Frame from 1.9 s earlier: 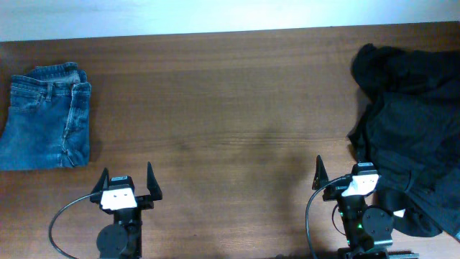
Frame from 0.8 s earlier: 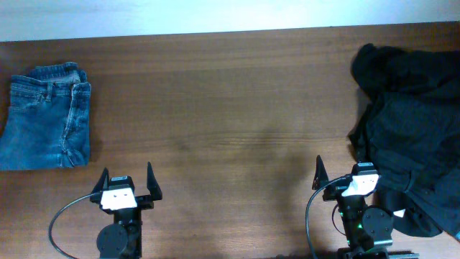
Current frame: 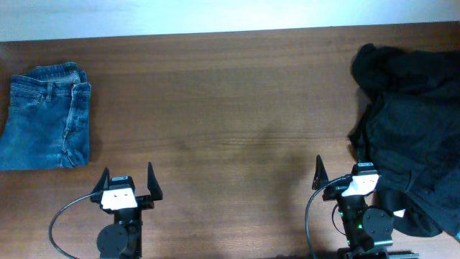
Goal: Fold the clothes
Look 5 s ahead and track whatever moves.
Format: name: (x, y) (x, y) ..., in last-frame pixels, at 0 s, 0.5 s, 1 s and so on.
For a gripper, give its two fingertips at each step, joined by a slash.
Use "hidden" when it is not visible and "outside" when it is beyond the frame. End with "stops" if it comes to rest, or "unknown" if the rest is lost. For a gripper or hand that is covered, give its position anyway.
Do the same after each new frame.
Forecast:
black trousers: (410, 140) (410, 140) (410, 140) (410, 140) (410, 140) (409, 139) (378, 131) (313, 129) (300, 133) (300, 133) (271, 122)
robot's left gripper: (109, 168)/(149, 164) (110, 165)/(151, 162) (109, 145)/(151, 142) (119, 132)/(160, 132) (119, 132)/(160, 132) (119, 132)/(160, 132) (122, 133)/(161, 133) (121, 132)/(161, 132) (145, 133)/(180, 132) (208, 157)/(227, 146) (203, 125)/(203, 125)
robot's right gripper: (319, 157)/(356, 154) (331, 152)/(370, 152) (332, 129)/(373, 130) (354, 131)/(392, 140) (389, 156)/(416, 180) (394, 167)/(394, 168) (334, 89)/(334, 89) (217, 104)/(243, 84) (340, 93)/(377, 96) (360, 97)/(397, 105) (361, 98)/(397, 105)

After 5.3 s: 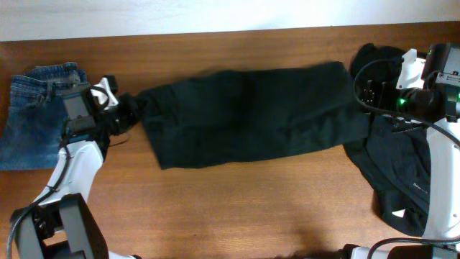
black trousers: (253, 115) (252, 115) (250, 115) (248, 116) (246, 117) (255, 116) (250, 125) (250, 125) (256, 123) (284, 112) (280, 112)
robot's left gripper: (149, 101)/(149, 100) (140, 133)/(160, 116) (135, 142)/(157, 125) stops
robot's right gripper: (360, 97)/(397, 105) (354, 93)/(389, 101) (331, 91)/(358, 99) (332, 89)/(344, 92) (342, 90)/(343, 90) (365, 99)/(366, 100) (360, 118)/(392, 123) (361, 116)/(393, 126) (351, 127)/(352, 128) (377, 90)/(379, 91) (357, 91)/(361, 91)

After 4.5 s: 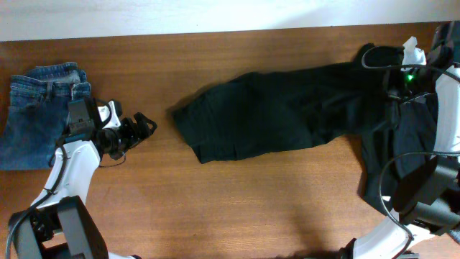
black trousers: (286, 112) (280, 112) (279, 112) (279, 112) (278, 112) stops
robot's right gripper: (376, 91)/(379, 92) (358, 91)/(361, 91) (357, 91)/(362, 92) (357, 91)/(363, 92) (355, 91)/(364, 92) (354, 91)/(366, 92) (352, 91)/(367, 92) (351, 91)/(368, 92) (352, 91)/(370, 92) (365, 106)/(387, 111) (354, 114)/(375, 119)

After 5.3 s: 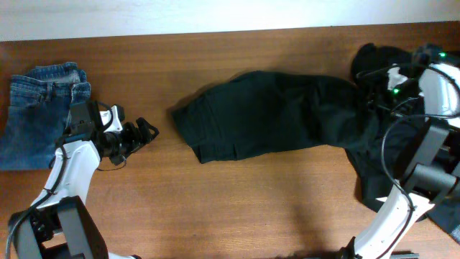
black trousers: (276, 115) (276, 115) (277, 115) (264, 121) (242, 127) (235, 129) (238, 130) (239, 130) (245, 130) (246, 146) (244, 145)
robot's left gripper: (135, 149)/(158, 132) (154, 135)/(178, 124) (182, 137)/(204, 124) (197, 129)/(197, 128) (133, 127)/(134, 127) (163, 138)/(163, 138) (163, 138)/(163, 138) (163, 140)/(164, 140) (161, 149)/(162, 149) (162, 181)/(163, 180) (160, 177)/(161, 176)
robot's right gripper: (363, 112)/(384, 119) (369, 114)/(391, 125) (368, 115)/(390, 125) (368, 116)/(390, 126) (364, 116)/(387, 127) (336, 113)/(356, 121) (331, 116)/(346, 120) (336, 123)/(337, 123) (342, 99)/(343, 99) (344, 100)/(344, 100) (343, 99)/(355, 101)

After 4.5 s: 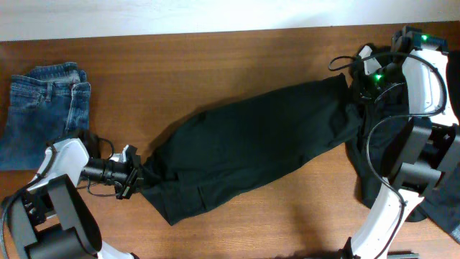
black trousers: (246, 147) (244, 145) (243, 144) (243, 150) (243, 150) (246, 145) (237, 124) (227, 119) (227, 119) (227, 119) (233, 116)
robot's left gripper: (162, 183)/(162, 182) (160, 176)/(161, 176) (156, 178)/(160, 172) (136, 208)/(153, 192) (143, 190)/(154, 179) (152, 174)/(153, 174) (139, 133)/(140, 132) (119, 133)/(138, 123) (120, 137)/(140, 126) (121, 137)/(140, 126) (116, 138)/(145, 122)
robot's right gripper: (343, 100)/(345, 100) (342, 98)/(353, 100) (324, 99)/(335, 99) (323, 99)/(335, 99) (323, 99)/(335, 99) (324, 99)/(335, 99) (322, 97)/(338, 98) (329, 95)/(353, 99) (319, 112)/(341, 117) (317, 115)/(324, 117) (324, 111)/(325, 111)

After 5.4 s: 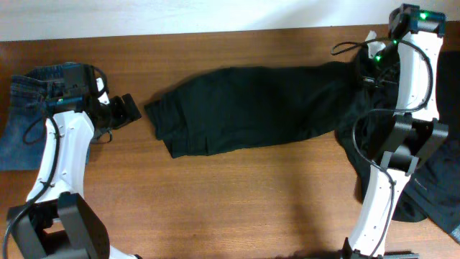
black trousers: (262, 106) (222, 110) (208, 111) (250, 103) (290, 98) (285, 97) (257, 99) (245, 100) (243, 101) (241, 101) (224, 112)
robot's left gripper: (105, 129)/(136, 113) (84, 138)/(118, 122) (84, 139)/(118, 123) (90, 138)/(123, 122) (90, 139)/(124, 123) (91, 139)/(124, 123) (95, 139)/(127, 122) stops
robot's right gripper: (352, 86)/(354, 86) (248, 76)/(250, 75) (221, 80)/(224, 79) (353, 73)/(355, 73) (398, 78)/(401, 79) (310, 55)/(314, 54) (206, 102)/(229, 86) (205, 118)/(224, 100) (221, 95)/(245, 79) (211, 113)/(230, 105) (200, 131)/(218, 122)

